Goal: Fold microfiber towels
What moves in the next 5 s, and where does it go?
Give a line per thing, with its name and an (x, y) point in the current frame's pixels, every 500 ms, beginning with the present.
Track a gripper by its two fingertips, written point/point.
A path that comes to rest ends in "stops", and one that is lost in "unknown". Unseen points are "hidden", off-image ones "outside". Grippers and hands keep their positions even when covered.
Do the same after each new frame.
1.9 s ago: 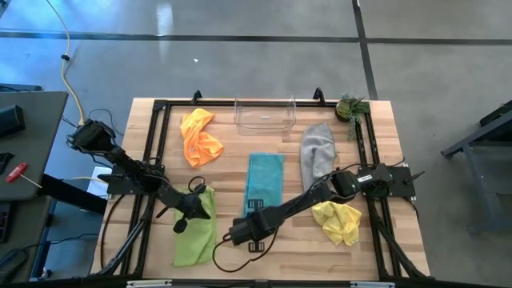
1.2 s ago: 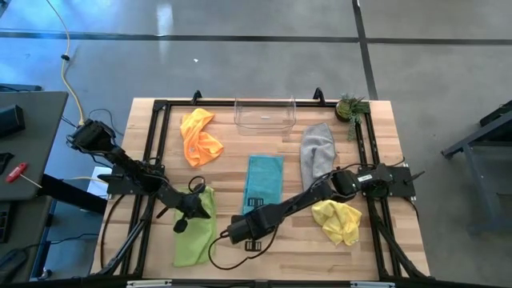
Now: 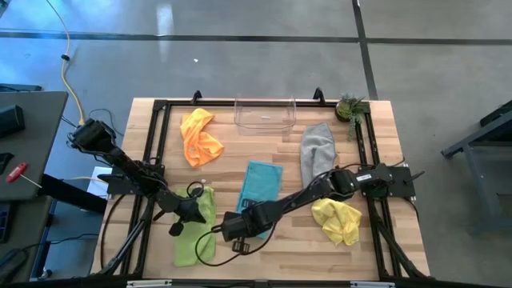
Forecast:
robot's left gripper: (205, 223)/(205, 223) (207, 224)/(207, 224) (207, 224)/(207, 224) (207, 224)/(207, 224) (207, 224)/(207, 224) (211, 224)/(211, 224) (217, 225)/(214, 230) (230, 225)/(227, 232) (228, 222)/(227, 226) (227, 222)/(227, 223) (224, 225)/(223, 227)
robot's right gripper: (239, 228)/(239, 228) (232, 227)/(232, 226) (230, 227)/(231, 222) (238, 216)/(238, 212) (235, 219)/(235, 219) (239, 202)/(239, 202) (247, 191)/(247, 191) (247, 191)/(247, 191) (247, 193)/(247, 193) (253, 196)/(253, 196) (258, 191)/(258, 191)

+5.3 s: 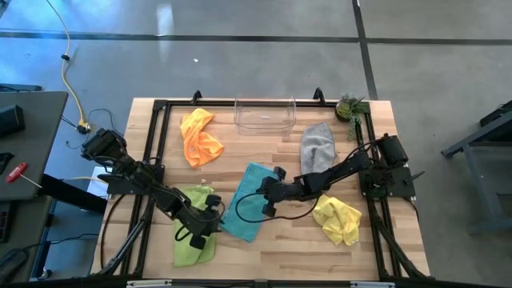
robot's left gripper: (224, 225)/(222, 231) (225, 223)/(223, 227) (224, 221)/(224, 221) (221, 215)/(221, 215) (219, 214)/(219, 214) (215, 211)/(215, 211) (215, 210)/(214, 213) (214, 211)/(212, 218) (214, 217)/(212, 224) (224, 224)/(224, 225) (224, 225)/(224, 225)
robot's right gripper: (258, 191)/(258, 191) (258, 191)/(258, 191) (258, 192)/(258, 192) (260, 192)/(260, 192) (266, 188)/(266, 188) (268, 189)/(268, 189) (269, 190)/(269, 190) (272, 196)/(272, 196) (270, 196)/(270, 196) (263, 177)/(264, 177) (266, 172)/(266, 172)

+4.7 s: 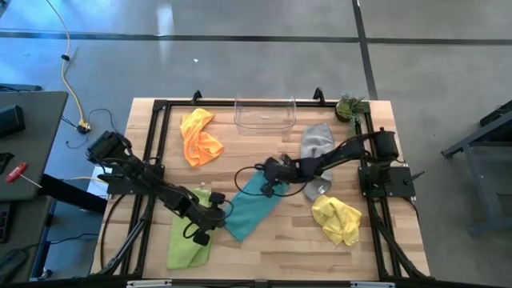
robot's left gripper: (224, 225)/(224, 225) (224, 225)/(224, 225) (221, 229)/(221, 229) (214, 224)/(214, 224) (213, 221)/(213, 221) (213, 222)/(213, 222) (218, 222)/(217, 223) (224, 232)/(222, 236) stops
robot's right gripper: (265, 175)/(265, 175) (266, 171)/(266, 171) (265, 172)/(265, 172) (254, 211)/(254, 210) (237, 228)/(237, 227) (261, 241)/(261, 241) (275, 242)/(275, 242) (279, 249)/(279, 246) (283, 250)/(280, 241) (281, 246)/(278, 241) (280, 246)/(276, 239)

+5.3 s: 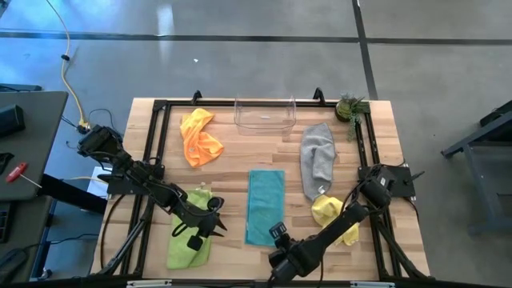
teal microfiber towel: (266, 208) (264, 206) (264, 206) (264, 206) (261, 208) (257, 210) (253, 213) (251, 211) stops
robot's left gripper: (226, 231)/(223, 236) (231, 231)/(227, 239) (241, 234)/(236, 246) (248, 234)/(243, 243) (247, 232)/(245, 235) (239, 234)/(238, 234) (236, 235)/(236, 235) (242, 208)/(242, 208) (242, 205)/(242, 205) (243, 198)/(243, 199) (243, 198)/(243, 199)
robot's right gripper: (280, 244)/(278, 242) (276, 240)/(276, 239) (270, 234)/(270, 234) (268, 235)/(268, 235) (268, 238)/(268, 238) (269, 241)/(269, 241) (266, 236)/(266, 236) (265, 209)/(265, 209) (268, 205)/(268, 205) (268, 201)/(270, 197) (273, 206)/(276, 199)

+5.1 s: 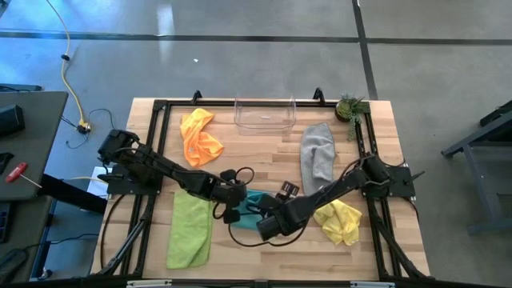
robot's left gripper: (243, 197)/(243, 200) (238, 188)/(239, 198) (230, 201)/(230, 202) (233, 190)/(232, 197) (239, 192)/(238, 195) (240, 189)/(240, 190) (240, 187)/(240, 187) (240, 182)/(240, 183) stops
robot's right gripper: (274, 205)/(276, 201) (274, 204)/(274, 204) (268, 203)/(269, 202) (265, 194)/(269, 187) (267, 197)/(269, 191) (265, 196)/(267, 193) (265, 200)/(265, 199) (266, 200)/(266, 200) (268, 197)/(270, 192) stops

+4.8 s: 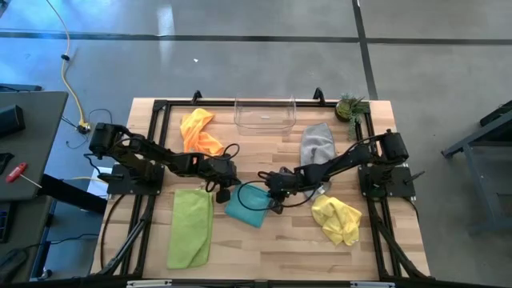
teal microfiber towel: (248, 205) (248, 205) (249, 204) (250, 203) (254, 197) (261, 178) (266, 163) (266, 163) (266, 163) (266, 161) (266, 154)
robot's left gripper: (240, 183)/(240, 183) (238, 182)/(238, 182) (238, 181)/(238, 183) (234, 174)/(233, 179) (230, 187)/(230, 187) (231, 181)/(231, 181) (232, 177)/(232, 177) stops
robot's right gripper: (268, 196)/(269, 194) (269, 197)/(269, 197) (270, 197)/(271, 195) (269, 194)/(271, 188) (267, 201)/(267, 200) (275, 167)/(275, 167) (277, 154)/(277, 154) (273, 164)/(273, 163) (270, 158)/(270, 157) (267, 163)/(267, 163) (266, 156)/(266, 155)

